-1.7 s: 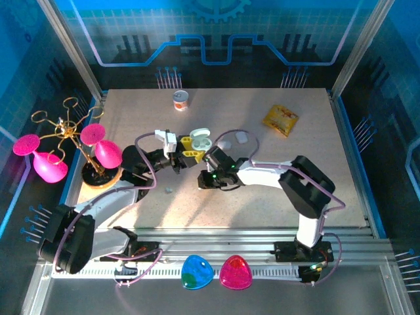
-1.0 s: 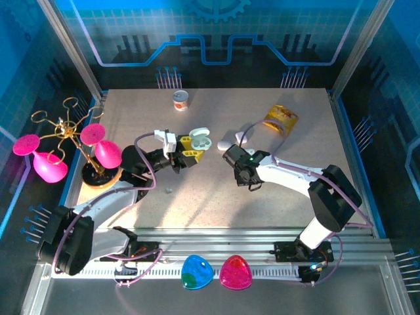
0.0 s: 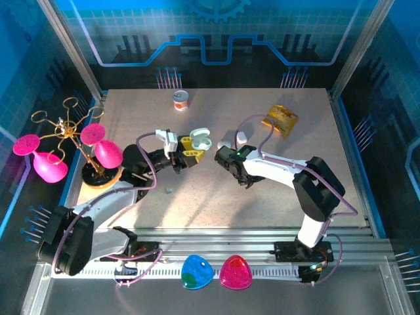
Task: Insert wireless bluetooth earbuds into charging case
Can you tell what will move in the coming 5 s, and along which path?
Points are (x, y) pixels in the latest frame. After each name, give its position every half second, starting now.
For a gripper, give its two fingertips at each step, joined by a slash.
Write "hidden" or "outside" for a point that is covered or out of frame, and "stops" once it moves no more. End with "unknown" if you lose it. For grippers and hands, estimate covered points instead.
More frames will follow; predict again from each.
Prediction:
right gripper: (240, 169)/(242, 167) (229, 161)/(232, 158) (217, 150)/(219, 147) (211, 147)/(213, 144) (209, 147)/(211, 144) (208, 148)/(211, 143) (205, 151)/(213, 139) (202, 159)/(210, 146) (199, 169)/(204, 156) (193, 179)/(197, 166) (177, 187)/(181, 177)

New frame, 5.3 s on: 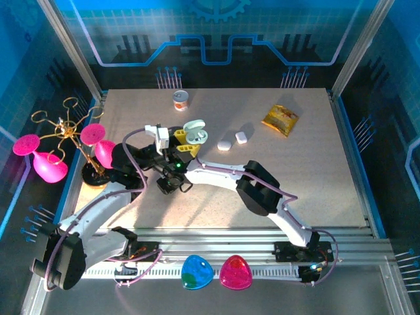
mint green charging case: (196, 132) (196, 132) (196, 131) (197, 131) (201, 132) (205, 134) stops
mint green earbud: (201, 134) (201, 134) (201, 133) (202, 133) (207, 134) (210, 135) hidden hidden hidden hidden hidden
left gripper: (193, 132)/(199, 146) (193, 132)/(199, 146) (193, 131)/(199, 146) (194, 131)/(201, 145) (199, 131)/(206, 145) (203, 133)/(209, 146) stops
right gripper: (167, 192)/(172, 183) (167, 191)/(169, 187) (186, 185)/(188, 181) (203, 176)/(205, 172) (212, 157)/(213, 154) (211, 143)/(211, 139) (199, 137)/(199, 133) (198, 138)/(199, 134) (198, 138)/(201, 133) (200, 138)/(208, 131) (204, 136)/(217, 127)

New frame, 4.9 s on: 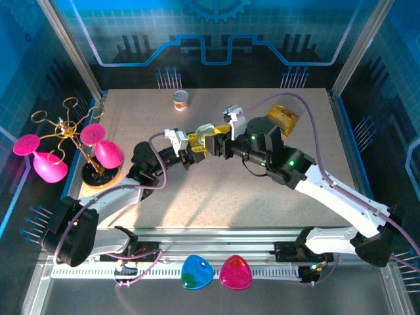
mint green charging case: (206, 135) (207, 140) (207, 143) hidden hidden hidden hidden hidden (239, 170) stops
left gripper: (204, 134)/(210, 147) (205, 138)/(210, 152) (205, 138)/(209, 152) (205, 138)/(210, 152) (205, 137)/(210, 152) (205, 136)/(211, 156) (203, 139)/(213, 164) (202, 157)/(213, 180) (201, 161)/(213, 183) (191, 149)/(204, 166) (156, 148)/(175, 155)
right gripper: (201, 138)/(214, 129) (209, 135)/(222, 124) (209, 142)/(221, 128) (203, 145)/(217, 131) (197, 148)/(212, 133) (202, 150)/(216, 136) (216, 153)/(226, 140) (230, 167)/(238, 155) (233, 174)/(243, 161) (246, 156)/(264, 154) (266, 155)/(287, 155)

